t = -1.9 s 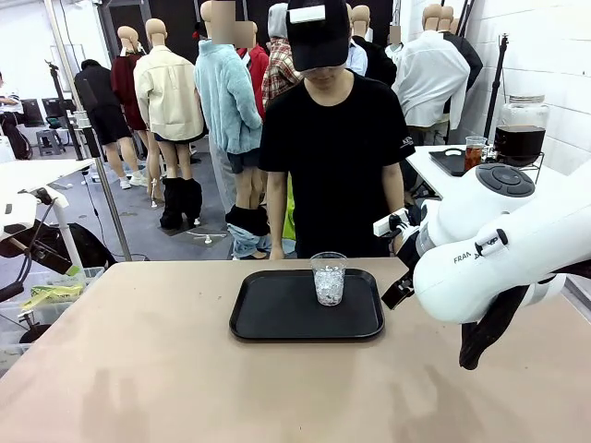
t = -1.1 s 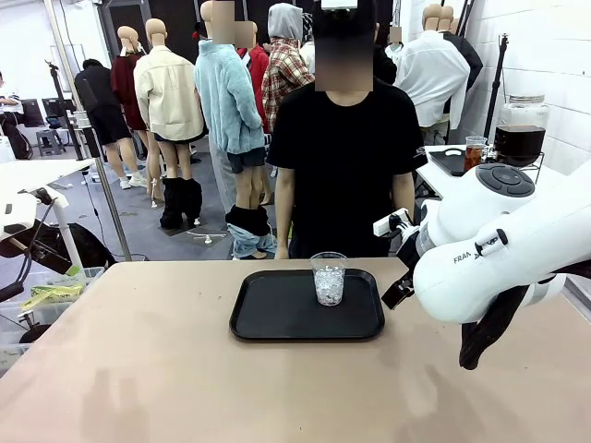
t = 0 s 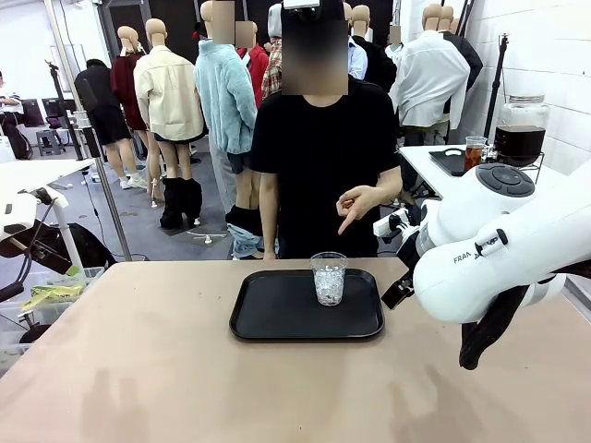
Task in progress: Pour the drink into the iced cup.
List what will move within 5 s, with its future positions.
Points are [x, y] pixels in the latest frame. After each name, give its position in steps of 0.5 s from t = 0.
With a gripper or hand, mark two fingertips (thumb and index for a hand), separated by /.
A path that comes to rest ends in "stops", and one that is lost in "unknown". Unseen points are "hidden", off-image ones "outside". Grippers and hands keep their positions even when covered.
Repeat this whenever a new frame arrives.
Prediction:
hand on the left: [275, 267]/[270, 276] [265, 266]/[260, 275] [250, 267]/[245, 276] [250, 267]/[245, 276] [272, 265]/[267, 274] stops
hand on the right: [338, 202]/[339, 234] [333, 202]/[335, 237] [328, 205]/[331, 240] [326, 204]/[330, 238] [335, 198]/[337, 231] [337, 195]/[337, 228] stops
robot's right gripper: [421, 284]/[391, 305] [421, 284]/[391, 305] [421, 284]/[391, 305] [421, 284]/[391, 305] [433, 270]/[408, 294] [445, 247]/[445, 274] [424, 240]/[435, 268] [422, 246]/[427, 273] [424, 248]/[432, 274] [409, 254]/[419, 277] [370, 259]/[375, 277]

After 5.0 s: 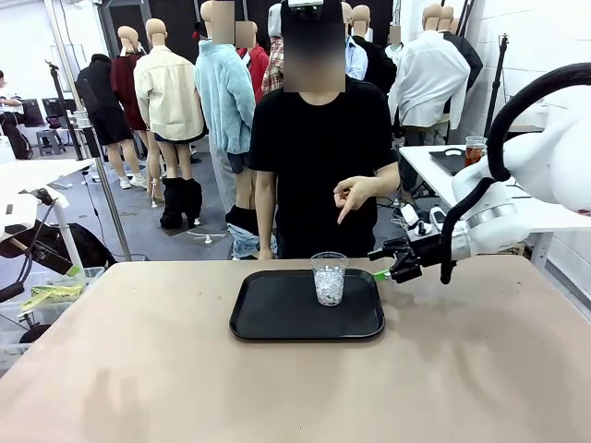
hand on the right: [334, 192]/[338, 223] [338, 200]/[339, 225] [359, 256]/[365, 264] [384, 254]/[390, 263] stops
robot's right gripper: [370, 259]/[375, 277] [346, 268]/[350, 284] [342, 275]/[347, 292] [340, 276]/[345, 295] [333, 275]/[338, 295] [331, 273]/[336, 293] [330, 269]/[334, 289] [328, 269]/[332, 289] [325, 273]/[329, 287] stops

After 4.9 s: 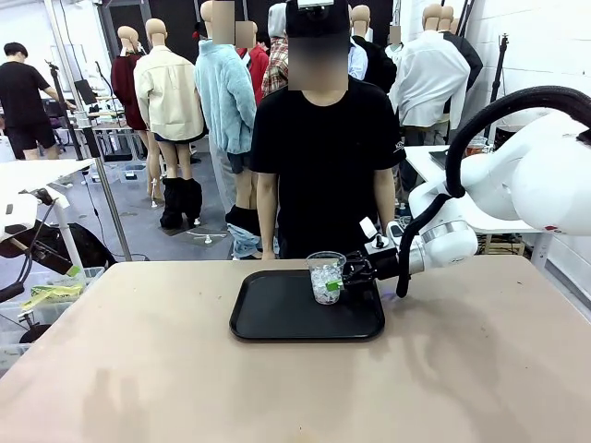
clear plastic cup with ice: [326, 277] [326, 277] [326, 277] [326, 277] [332, 252] [363, 220] [376, 214] [377, 213] [379, 212] [380, 209] [363, 174]
hand on the left: [274, 264]/[269, 273] [274, 264]/[269, 273] [274, 264]/[269, 273] [275, 264]/[270, 273] [277, 262]/[271, 272] [288, 259]/[281, 268] [285, 259]/[279, 269] [277, 261]/[271, 270] stops
hand on the right: [383, 255]/[389, 264] [383, 255]/[389, 264] [383, 255]/[389, 264] [383, 255]/[389, 264] [385, 256]/[390, 264] [391, 255]/[397, 265] [386, 246]/[394, 258] [371, 231]/[385, 247] [356, 216]/[376, 236] [357, 212]/[373, 234] [344, 175]/[367, 186]
robot's right gripper: [326, 274]/[329, 287] [326, 274]/[329, 286] [326, 274]/[329, 286] [326, 274]/[329, 286] [333, 249]/[333, 262] [367, 216]/[365, 230] [381, 211]/[378, 223] [382, 212]/[378, 224] [380, 210]/[377, 222] [383, 206]/[378, 223] [391, 207]/[386, 225]

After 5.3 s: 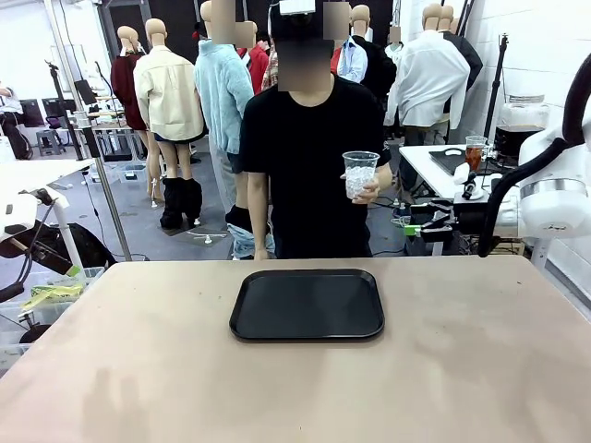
clear plastic cup with ice: [360, 174] [352, 176] [348, 179] [376, 180] [410, 175] [408, 161] [411, 156] [439, 162] [462, 172] [474, 174] [477, 172]
hand on the left: [268, 262]/[261, 271] [262, 263]/[257, 272] [260, 263]/[255, 272] [274, 262]/[268, 271] [289, 261]/[285, 271] [326, 267]/[322, 276] [380, 261]/[379, 270] [428, 208]/[427, 214] [472, 157]/[476, 161] [491, 140]/[496, 146] [493, 143]/[498, 150]
hand on the right: [341, 177]/[364, 187] [333, 180]/[356, 188] [330, 183]/[352, 191] [357, 183]/[381, 190] [393, 179]/[418, 185] [400, 166]/[416, 167] [404, 159]/[418, 160] [431, 164]/[443, 163] [456, 176]/[469, 174] [467, 178]/[481, 175] [467, 176]/[483, 174]
robot's right gripper: [411, 212]/[405, 229] [403, 210]/[397, 228] [415, 213]/[408, 231] [469, 221]/[450, 230] [513, 233]/[482, 233] [526, 237]/[491, 236] stops

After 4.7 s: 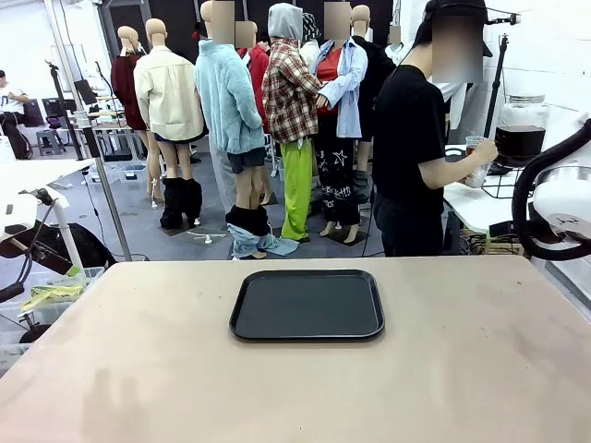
hand on the left: [492, 142]/[497, 150] [494, 143]/[499, 150] [494, 142]/[499, 150] [494, 142]/[500, 150] [494, 142]/[500, 150] [494, 142]/[500, 150] [494, 142]/[500, 150] [494, 142]/[499, 150] [493, 142]/[499, 150] [491, 145]/[497, 152] [482, 154]/[487, 161]

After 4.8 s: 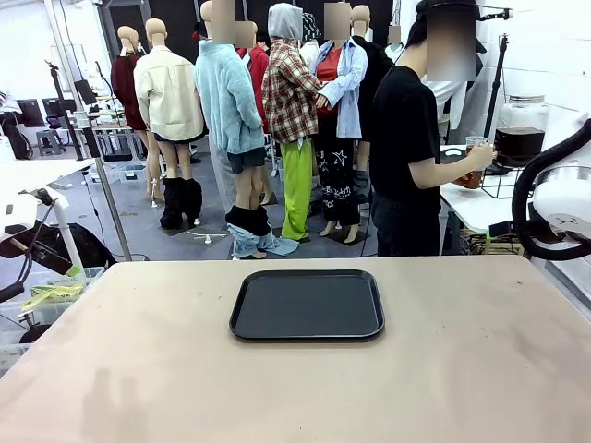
clear plastic cup with ice: [473, 173] [463, 167] [452, 159] [446, 144] [454, 149] [462, 153] stops
hand on the left: [490, 147]/[496, 153] [470, 165]/[474, 172] [451, 189]/[451, 196] [436, 227]/[431, 236] [429, 227]/[424, 236] [423, 227]/[418, 235] [407, 229]/[403, 237] [364, 233]/[359, 240] [316, 238]/[312, 246] [297, 246]/[293, 253] [294, 253]/[289, 260]
hand on the right: [466, 178]/[480, 175] [458, 171]/[469, 168] [450, 162]/[459, 158] [443, 146]/[451, 142] [446, 145]/[452, 144] [448, 145]/[453, 146] [413, 168]/[417, 175] [410, 202]/[415, 208] [397, 219]/[404, 224] [392, 236]/[399, 242] [396, 256]/[403, 263]

